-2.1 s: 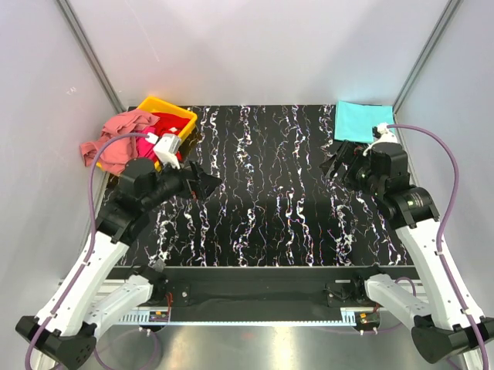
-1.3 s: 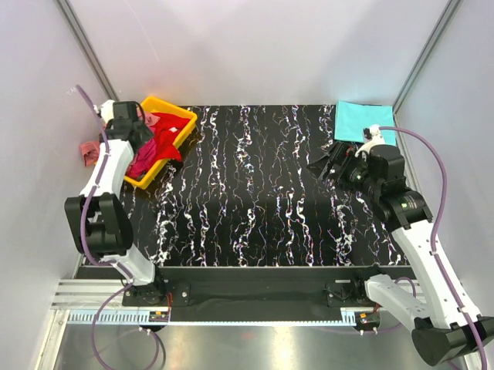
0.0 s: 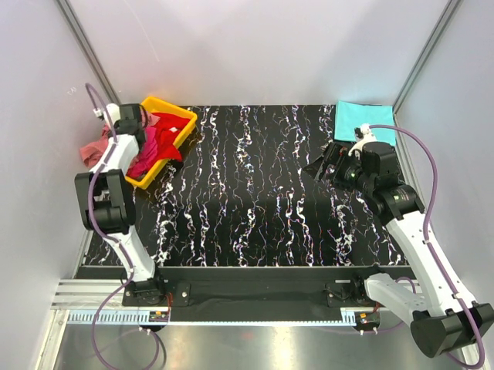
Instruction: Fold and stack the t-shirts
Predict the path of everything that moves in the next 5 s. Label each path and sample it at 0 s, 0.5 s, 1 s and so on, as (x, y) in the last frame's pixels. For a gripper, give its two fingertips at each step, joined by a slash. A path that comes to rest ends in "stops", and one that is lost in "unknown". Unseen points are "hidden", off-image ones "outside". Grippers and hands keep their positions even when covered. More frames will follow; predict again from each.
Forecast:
salmon pink t-shirt: (117, 140) (182, 99) (228, 154) (252, 190) (252, 190) (257, 190) (262, 190) (265, 190) (261, 159) (257, 127) (274, 201)
robot's left gripper: (130, 146)/(130, 146) (155, 69)/(155, 69) (241, 184)/(249, 184) (208, 186)/(226, 183) (212, 208)/(225, 206) (216, 201)/(216, 201) (218, 204)/(228, 203) (229, 213)/(238, 213) (235, 194)/(235, 194) (167, 99)/(167, 99) (188, 201)/(188, 201)
robot's right gripper: (305, 169)/(326, 175) (306, 170)/(326, 176) (303, 180)/(324, 188) (287, 182)/(299, 189) (274, 190)/(285, 194) (283, 190)/(283, 190) (292, 188)/(292, 188) (293, 193)/(293, 193) (302, 185)/(302, 185) (346, 122)/(346, 122) (332, 226)/(334, 226)

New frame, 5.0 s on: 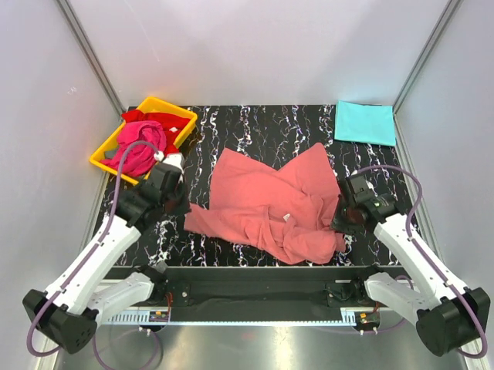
robot's left gripper: (189, 204)/(189, 204) (194, 216)/(194, 216) (204, 194)/(204, 194) (173, 220)/(192, 213) (177, 216)/(197, 209) (180, 191)/(200, 186) (193, 202)/(212, 197) (207, 220)/(222, 215) (212, 220)/(212, 220) (210, 212)/(210, 212) (208, 213)/(208, 213)
robot's right gripper: (330, 227)/(336, 229) (282, 192)/(293, 194) (249, 189)/(261, 185) (254, 207)/(265, 203) (268, 208)/(268, 208) (296, 186)/(296, 186) (302, 209)/(313, 211) (247, 189)/(255, 187) (231, 198)/(238, 195) (243, 189)/(243, 189) (254, 192)/(259, 191)

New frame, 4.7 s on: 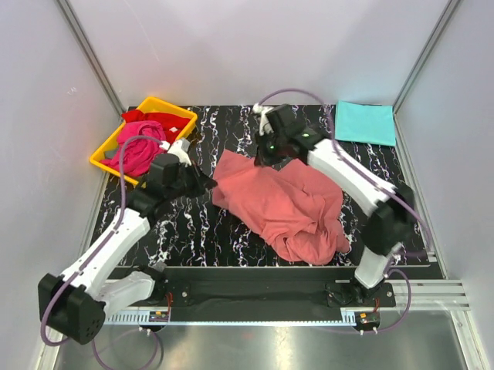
robot's left gripper: (217, 184)/(217, 184) (202, 230)/(202, 230) (199, 234)/(199, 234) (200, 233)/(200, 233) (199, 233)/(199, 233) (203, 215)/(203, 215) (202, 226)/(202, 226) (204, 228)/(204, 228) (196, 161)/(212, 155) (201, 169)/(215, 165) (203, 176)/(217, 173)
robot's right gripper: (256, 165)/(256, 165) (252, 207)/(264, 202) (228, 199)/(235, 191) (231, 204)/(234, 199) (237, 208)/(238, 207) (260, 189)/(260, 189) (248, 200)/(258, 196) (238, 208)/(241, 206) (269, 193)/(269, 193) (293, 198)/(293, 198) (294, 200)/(294, 200)

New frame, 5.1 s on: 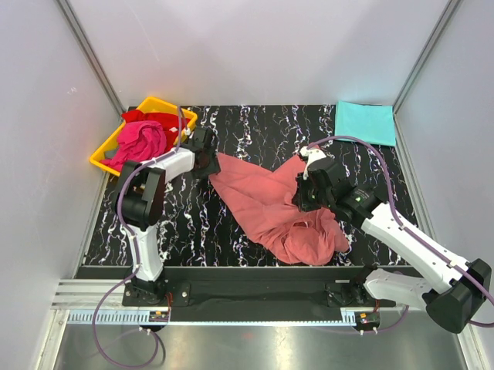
salmon pink t-shirt: (283, 206) (289, 196) (282, 152) (282, 207) (284, 220) stops
robot's left gripper: (204, 176)/(216, 173) (205, 153)/(205, 153) (142, 120)/(142, 120) (203, 160)/(203, 160) (212, 188)/(212, 188) (212, 190)/(213, 189) (223, 156)/(240, 152) (214, 174)/(224, 175) (227, 186)/(229, 187) (219, 183)/(229, 187) (219, 178)/(227, 182)
robot's right gripper: (294, 200)/(294, 200) (311, 153)/(311, 153) (415, 152)/(415, 152) (338, 138)/(338, 138) (342, 152)/(342, 152) (331, 169)/(331, 169) (358, 167)/(358, 167) (360, 165)/(360, 165) (355, 162)/(355, 162) stops

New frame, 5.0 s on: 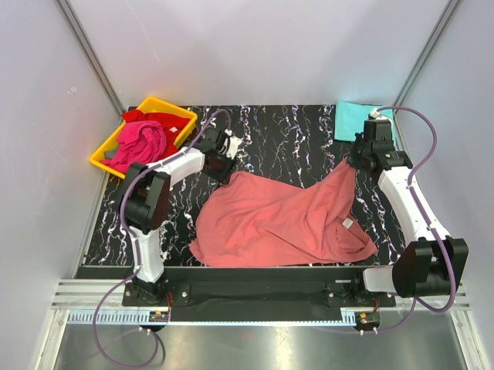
salmon pink t-shirt: (281, 220) (281, 217) (291, 179) (311, 129) (294, 207) (275, 180) (293, 100) (268, 146) (277, 205) (274, 216) (263, 197)
robot's left gripper: (219, 178)/(228, 183) (226, 179)/(226, 179) (200, 105)/(200, 105) (143, 100)/(143, 100) (134, 100)/(134, 100) (171, 77)/(171, 77) (148, 56)/(148, 56) (92, 95)/(92, 95) (120, 85)/(120, 85) (186, 129)/(186, 129) (186, 126)/(186, 126)
robot's right gripper: (351, 160)/(351, 160) (350, 160)/(350, 160) (365, 104)/(365, 104) (422, 97)/(422, 97) (459, 148)/(459, 148) (361, 65)/(361, 65) (382, 35)/(382, 35) (414, 116)/(414, 116) (430, 77)/(430, 77) (326, 113)/(326, 113) (311, 109)/(311, 109)

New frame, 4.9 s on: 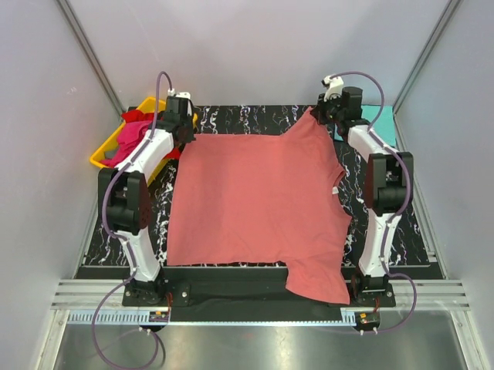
salmon pink t-shirt: (263, 200) (262, 184) (262, 184) (262, 186) (262, 196) (262, 202) stops
robot's left gripper: (187, 137)/(187, 137) (182, 117)/(182, 117) (183, 119)/(183, 119) (181, 124)/(181, 124) (181, 139)/(181, 139) (176, 155)/(176, 155) (175, 169)/(177, 170) (167, 171)/(176, 173) (181, 178)/(191, 178) (197, 166)/(209, 166) (198, 168)/(209, 166)
robot's right gripper: (312, 112)/(312, 112) (311, 93)/(311, 93) (312, 103)/(312, 103) (325, 108)/(325, 108) (320, 142)/(320, 142) (323, 153)/(323, 153) (320, 172)/(322, 172) (318, 180)/(324, 181) (315, 182)/(325, 184) (313, 191)/(318, 192) (299, 164)/(309, 163)

